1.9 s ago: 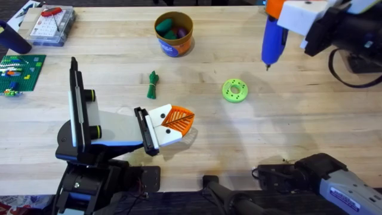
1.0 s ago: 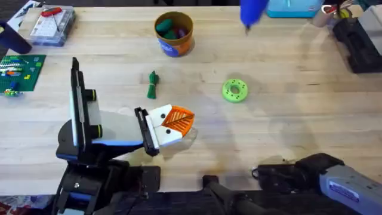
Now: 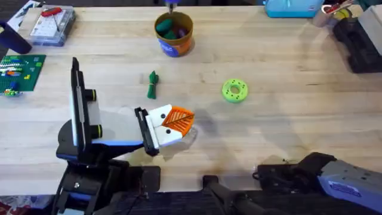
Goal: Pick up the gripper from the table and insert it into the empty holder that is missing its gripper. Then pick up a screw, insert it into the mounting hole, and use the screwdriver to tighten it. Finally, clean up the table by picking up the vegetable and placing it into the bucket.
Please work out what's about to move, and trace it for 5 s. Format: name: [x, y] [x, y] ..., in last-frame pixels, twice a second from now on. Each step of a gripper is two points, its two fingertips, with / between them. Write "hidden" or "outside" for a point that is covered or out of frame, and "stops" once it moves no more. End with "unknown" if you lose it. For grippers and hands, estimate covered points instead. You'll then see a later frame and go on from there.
blue electric screwdriver: [171, 2] [181, 12] [169, 21] [158, 31] [147, 42] [135, 53] [133, 61] [132, 65] stops
right gripper: outside outside [155, 3]/[156, 0] [149, 30]/[149, 16] [144, 57]/[142, 31] [138, 84]/[135, 47] [135, 88]/[132, 54] [132, 90]/[130, 58] stops

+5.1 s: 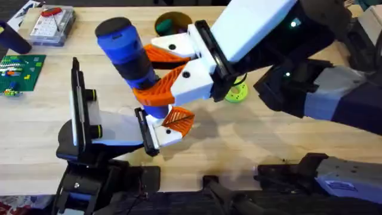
blue electric screwdriver: [133, 67] [134, 69] [134, 69] [134, 69] [134, 69] [137, 57] [148, 33] [173, 33] [221, 24] [263, 15] [254, 40]
right gripper: [133, 90]/[130, 59] [133, 90]/[131, 60] [133, 90]/[131, 60] [133, 90]/[131, 60] [133, 89]/[131, 61] [133, 74]/[132, 46] [136, 40]/[139, 14] [152, 19]/[164, 7] [199, 15]/[212, 7] [246, 21]/[253, 9] [242, 49]/[244, 35]

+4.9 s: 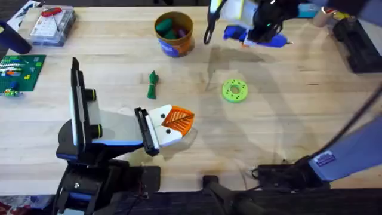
blue electric screwdriver: [255, 36] [248, 53] stops
left gripper: [194, 113]/[195, 115] [193, 112]/[194, 113] [181, 98]/[193, 109] [169, 85]/[192, 105] [133, 64]/[169, 74] [131, 76]/[165, 80] [130, 84]/[165, 88] [131, 85]/[166, 89] [133, 86]/[165, 89] [142, 86]/[160, 89] [149, 85]/[157, 86]
right gripper: [242, 45]/[245, 32] [239, 62]/[241, 48] [241, 53]/[244, 36] [242, 44]/[248, 24] [281, 3]/[286, 0] [275, 35]/[286, 12] [268, 47]/[281, 27] [268, 47]/[281, 27] [269, 48]/[282, 29] [271, 53]/[291, 39] [274, 57]/[302, 49]

